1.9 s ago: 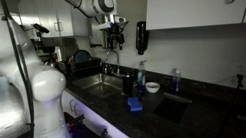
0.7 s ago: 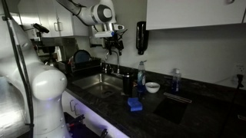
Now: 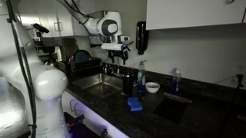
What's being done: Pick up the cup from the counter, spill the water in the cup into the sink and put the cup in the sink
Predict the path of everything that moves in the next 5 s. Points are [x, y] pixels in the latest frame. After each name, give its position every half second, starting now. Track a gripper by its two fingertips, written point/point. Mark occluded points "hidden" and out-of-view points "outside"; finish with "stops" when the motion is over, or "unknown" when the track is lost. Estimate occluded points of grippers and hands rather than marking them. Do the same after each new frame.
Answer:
black tumbler cup: [128, 84] [128, 84] [128, 84] [128, 84] [129, 85] [128, 83] [118, 78] [107, 74] [98, 75] [92, 79] [91, 81]
gripper: [124, 64]/[114, 63] [124, 69]/[114, 69] [129, 73]/[118, 74] [128, 78]/[121, 78] [126, 78]/[124, 79] [125, 78]/[124, 78] [118, 71]/[117, 71] [104, 66]/[104, 66] [95, 68]/[95, 68] [91, 75]/[90, 74] [90, 76]/[90, 75]

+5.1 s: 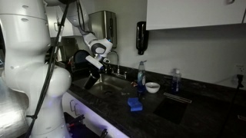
black tumbler cup: [91, 81] [94, 79] [91, 77] [91, 75] [90, 74] [89, 72] [89, 71] [89, 71] [88, 70] [88, 68] [88, 67]
gripper: [91, 75]/[90, 75] [93, 74]/[92, 73] [91, 72]/[91, 72] [92, 71]/[91, 70] [92, 70]/[91, 70] [91, 70]/[91, 69] [91, 69]/[91, 69] [91, 69]/[90, 69] [91, 68]/[91, 68] [92, 66]/[92, 66] [92, 66]/[92, 65]

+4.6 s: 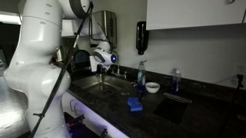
black tumbler cup: [88, 68] [88, 67] [88, 67] [88, 66] [88, 65] [88, 64] [89, 62] [89, 63] [91, 70] [92, 77] [96, 81]
gripper: [92, 66]/[92, 65] [92, 66]/[92, 65] [92, 66]/[92, 65] [92, 65]/[92, 64] [93, 64]/[93, 64] [93, 64]/[93, 63] [94, 62]/[94, 61] [93, 62]/[93, 61] [92, 70]/[91, 69] [92, 72]/[92, 71] [92, 76]/[92, 76]

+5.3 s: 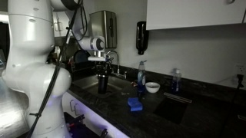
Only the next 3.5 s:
black tumbler cup: [103, 84] [114, 82] [113, 82] [111, 83] [109, 87] [107, 89] [106, 91] [106, 91]
gripper: [100, 79]/[99, 79] [111, 79]/[111, 79] [110, 78]/[110, 78] [108, 78]/[107, 78] [106, 82]/[105, 82] [104, 85]/[104, 85] [105, 86]/[102, 85] [107, 83]/[100, 82]

